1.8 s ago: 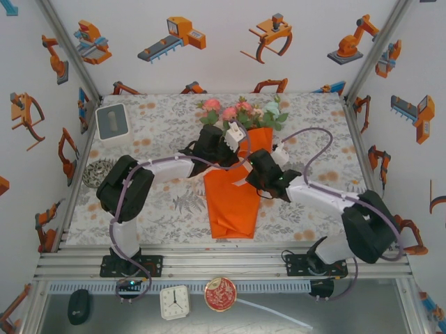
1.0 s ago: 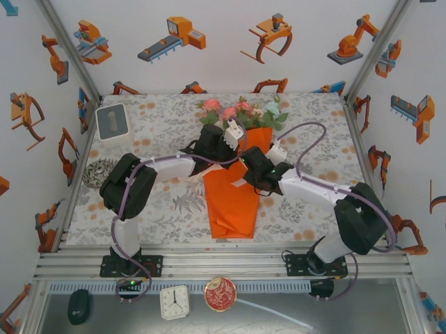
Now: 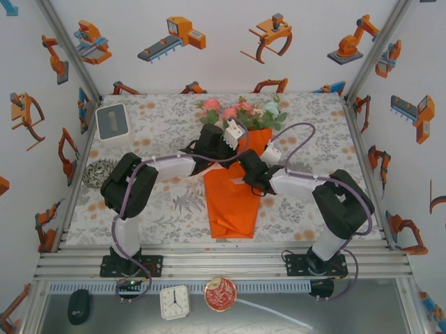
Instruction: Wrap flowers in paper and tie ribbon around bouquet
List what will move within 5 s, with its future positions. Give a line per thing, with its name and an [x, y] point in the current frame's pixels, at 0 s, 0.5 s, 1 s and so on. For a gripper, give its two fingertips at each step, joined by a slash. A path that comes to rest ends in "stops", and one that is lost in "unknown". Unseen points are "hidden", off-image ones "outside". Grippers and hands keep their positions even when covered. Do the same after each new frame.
flower bouquet in orange paper: [237, 166] [237, 166] [237, 166] [237, 166] [237, 166] [237, 166] [237, 166] [237, 165] [238, 161] [240, 157] [241, 155]
cream ribbon: [220, 170] [228, 170] [234, 174] [234, 180] [232, 182] [232, 182] [232, 182] [233, 183] stops
robot's left gripper: [243, 151]/[244, 151] [243, 150]/[244, 151] [232, 151]/[240, 158] [171, 154]/[185, 152] [172, 167]/[183, 159] [179, 166]/[179, 166] [179, 166]/[179, 166] [163, 169]/[163, 169] [136, 175]/[136, 175] [117, 181]/[117, 181] [112, 182]/[114, 177]
robot's right gripper: [256, 170]/[256, 170] [260, 176]/[260, 176] [312, 167]/[312, 167] [323, 170]/[329, 176] [302, 161]/[312, 171] [285, 176]/[291, 188] [282, 180]/[282, 180] [299, 159]/[299, 159] [324, 162]/[324, 162] [349, 185]/[349, 185] [347, 185]/[347, 186]

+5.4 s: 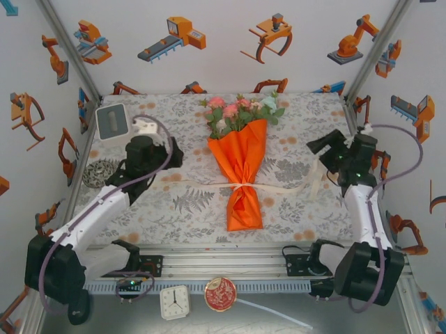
robot's left gripper: [159, 143]/[177, 143] [196, 157]/[207, 174] [194, 161]/[204, 179] [191, 163]/[201, 180] [199, 165]/[205, 181] [204, 176]/[204, 176] [230, 159]/[230, 159] [232, 167]/[232, 167] [235, 166]/[235, 166] [243, 159]/[243, 159] [248, 158]/[248, 158]
robot's right gripper: [320, 138]/[329, 149] [290, 159]/[306, 156] [267, 202]/[273, 191] [267, 181]/[267, 181] [262, 164]/[262, 164] [261, 160]/[261, 160] [252, 157]/[252, 157] [233, 154]/[236, 154] [239, 146]/[246, 147] [246, 152]/[254, 152] [246, 159]/[250, 160]

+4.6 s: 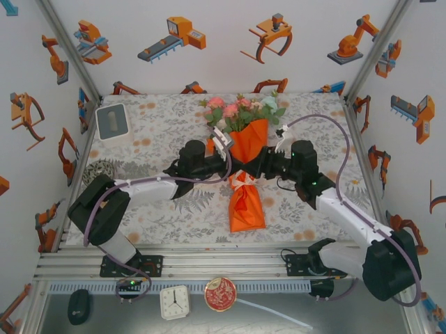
robot's left gripper: [246, 158]/[246, 158] [248, 159]/[248, 159] [255, 131]/[260, 137] [259, 146]/[264, 157] [252, 154]/[257, 164] [252, 152]/[254, 155] [236, 153]/[236, 153] [216, 166]/[224, 174] [259, 144]/[266, 154] [263, 151]/[266, 158] [251, 145]/[251, 146]
robot's right gripper: [247, 155]/[255, 155] [247, 159]/[249, 159] [254, 170]/[254, 170] [259, 180]/[259, 180] [262, 184]/[262, 184] [262, 185]/[262, 185] [268, 176]/[268, 176] stops

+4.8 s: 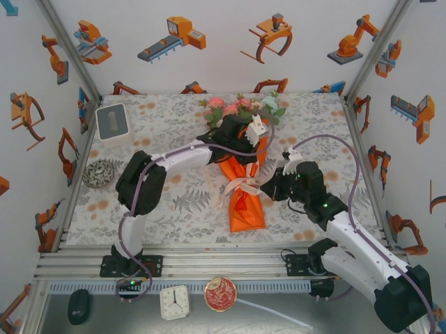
cream ribbon: [236, 184] [235, 183] [234, 183] [232, 183] [226, 186] stops
robot's left gripper: [263, 152]/[263, 153] [236, 150]/[237, 150] [238, 175]/[242, 176] [236, 168]/[250, 172] [210, 147]/[222, 147] [215, 158]/[225, 157] [222, 166]/[229, 163] [226, 169]/[226, 169] [215, 167]/[215, 167] [208, 167]/[208, 167] [208, 167]/[208, 167]
robot's right gripper: [264, 177]/[264, 177] [264, 177]/[264, 177] [257, 164]/[257, 164] [256, 163]/[256, 163] [234, 169]/[234, 169] [227, 171]/[227, 171] [229, 171]/[229, 171] [231, 170]/[237, 167] [250, 155]/[258, 156] [224, 166]/[236, 163] [237, 153]/[237, 153]

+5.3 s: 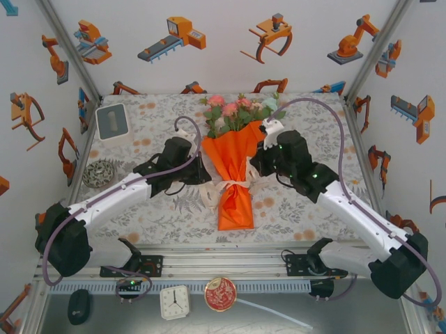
robot's left gripper: [208, 166]/[208, 166] [213, 156]/[213, 156] [218, 158]/[218, 158] [231, 165]/[231, 165] [230, 166]/[230, 166] [231, 164]/[231, 164] [230, 156]/[230, 156] [229, 154]/[229, 154] [230, 154]/[230, 154] [220, 135]/[230, 139] [231, 155]/[238, 161]
robot's right gripper: [252, 150]/[252, 150] [240, 161]/[240, 161] [222, 154]/[222, 154] [213, 154]/[214, 154] [223, 143]/[229, 141] [226, 156]/[235, 154] [240, 159]/[248, 158] [228, 160]/[236, 157] [234, 160]/[234, 160] [242, 181]/[242, 181] [245, 185]/[245, 185]

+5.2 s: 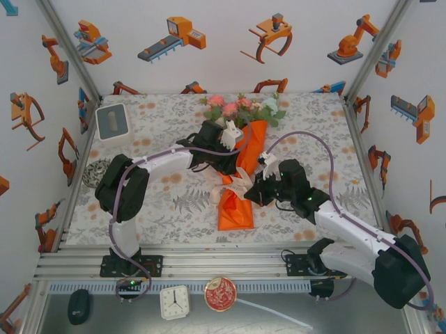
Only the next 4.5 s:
robot's left gripper: [234, 157]/[241, 163] [235, 157]/[236, 158] [211, 158]/[212, 158] [237, 188]/[239, 185] [233, 183]/[244, 175] [225, 189]/[239, 185] [207, 151]/[217, 152] [207, 164]/[215, 167] [219, 169]/[226, 173] [222, 172]/[224, 173]
robot's right gripper: [245, 185]/[245, 185] [246, 181]/[246, 181] [238, 163]/[238, 163] [237, 160]/[237, 160] [239, 158]/[239, 158] [239, 160]/[239, 160] [237, 164]/[237, 164] stops

